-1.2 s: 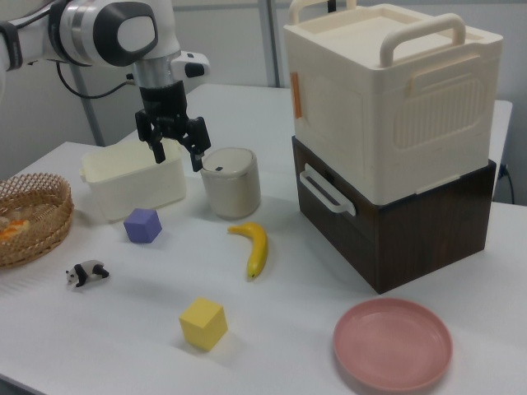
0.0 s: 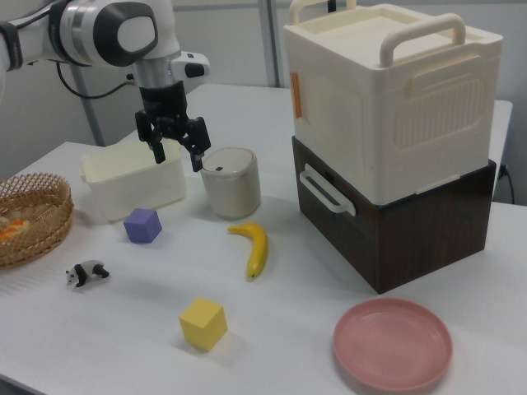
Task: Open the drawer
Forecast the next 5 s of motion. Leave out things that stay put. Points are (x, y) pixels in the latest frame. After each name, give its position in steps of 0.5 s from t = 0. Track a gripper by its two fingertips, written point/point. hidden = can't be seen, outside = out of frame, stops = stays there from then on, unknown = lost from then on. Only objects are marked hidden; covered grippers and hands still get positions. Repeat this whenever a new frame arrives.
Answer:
gripper: (199, 171)/(165, 164) (199, 170)/(165, 164) (196, 170)/(163, 164) (197, 170)/(162, 164) (197, 170)/(163, 164) (197, 170)/(163, 164) (196, 172)/(161, 165) (210, 176)/(168, 175) (222, 180)/(175, 188) (246, 174)/(201, 188) (294, 184)/(257, 206)

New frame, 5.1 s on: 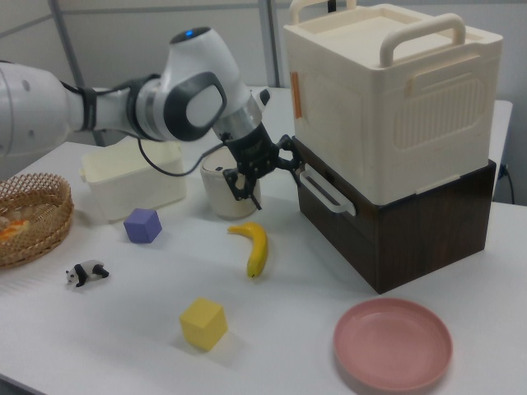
wooden drawer with white handle: (334, 190) (334, 190) (334, 190) (334, 191) (332, 192) (323, 198) (310, 205) (302, 210) stops
gripper: (299, 186)/(263, 207) (318, 183)/(288, 205) (319, 187)/(298, 204) (318, 189)/(309, 197) (315, 190)/(310, 195) (301, 196)/(295, 200) (269, 204)/(264, 207) (228, 204)/(226, 205) (205, 210)/(197, 212) (176, 191)/(142, 192) (196, 184)/(160, 182)

